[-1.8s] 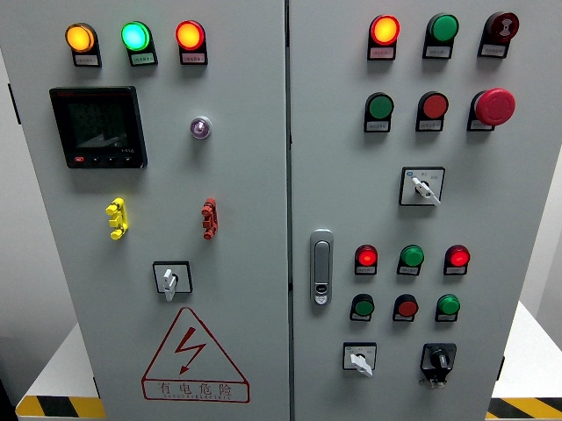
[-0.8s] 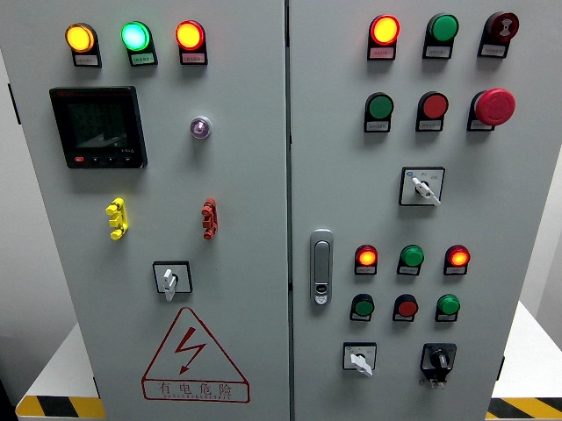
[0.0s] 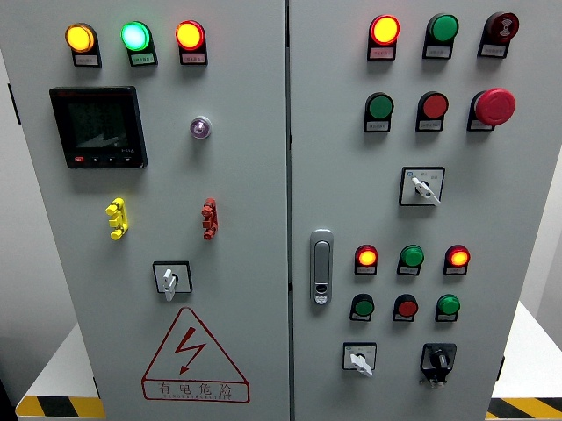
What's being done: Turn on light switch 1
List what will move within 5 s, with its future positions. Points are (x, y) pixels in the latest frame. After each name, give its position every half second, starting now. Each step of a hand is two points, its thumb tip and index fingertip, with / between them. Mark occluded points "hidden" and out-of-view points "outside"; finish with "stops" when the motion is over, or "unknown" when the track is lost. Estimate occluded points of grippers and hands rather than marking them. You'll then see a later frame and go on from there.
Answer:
grey robot hand: outside outside outside outside outside outside outside (163, 402)/(160, 399) (178, 360)/(173, 361) (186, 332)/(178, 335) (183, 317)/(175, 320)

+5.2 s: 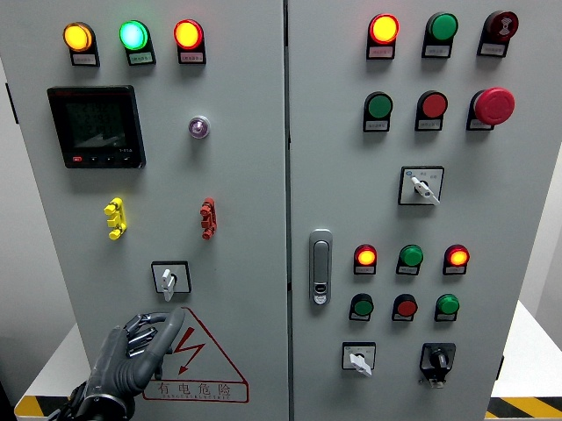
grey robot hand: (179, 312)/(171, 316) (170, 295)/(163, 299) (178, 288)/(166, 289) (177, 285)/(165, 289) (178, 282)/(164, 289) (175, 282)/(162, 292) (178, 282)/(163, 292) (178, 278)/(163, 290) (178, 275)/(163, 290) (176, 273)/(162, 289) (173, 272)/(162, 288)

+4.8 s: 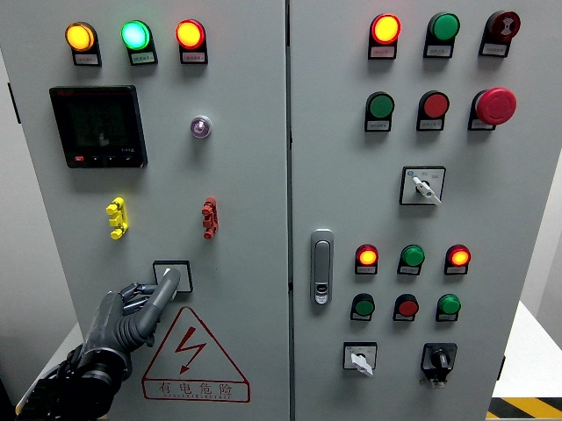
grey robot hand: (174, 272)/(162, 289) (173, 273)/(162, 288) (173, 273)/(162, 289) (175, 274)/(164, 289) (174, 273)/(164, 289) (171, 273)/(163, 288) (167, 274)/(162, 288) (178, 275)/(163, 290) (188, 274)/(166, 290) (184, 286)/(167, 301) (182, 291)/(167, 304)

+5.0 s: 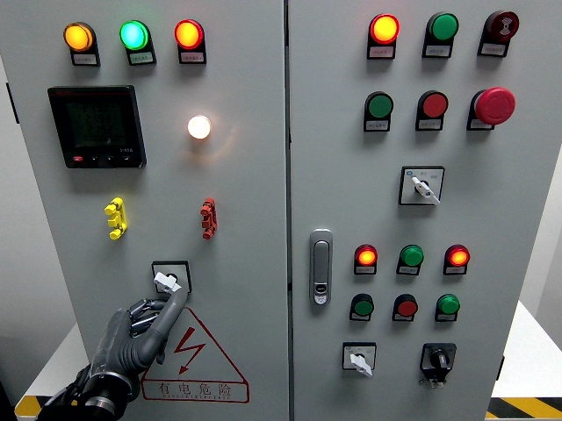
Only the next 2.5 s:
grey robot hand: (182, 291)/(167, 304) (163, 356)/(151, 369) outside outside outside outside

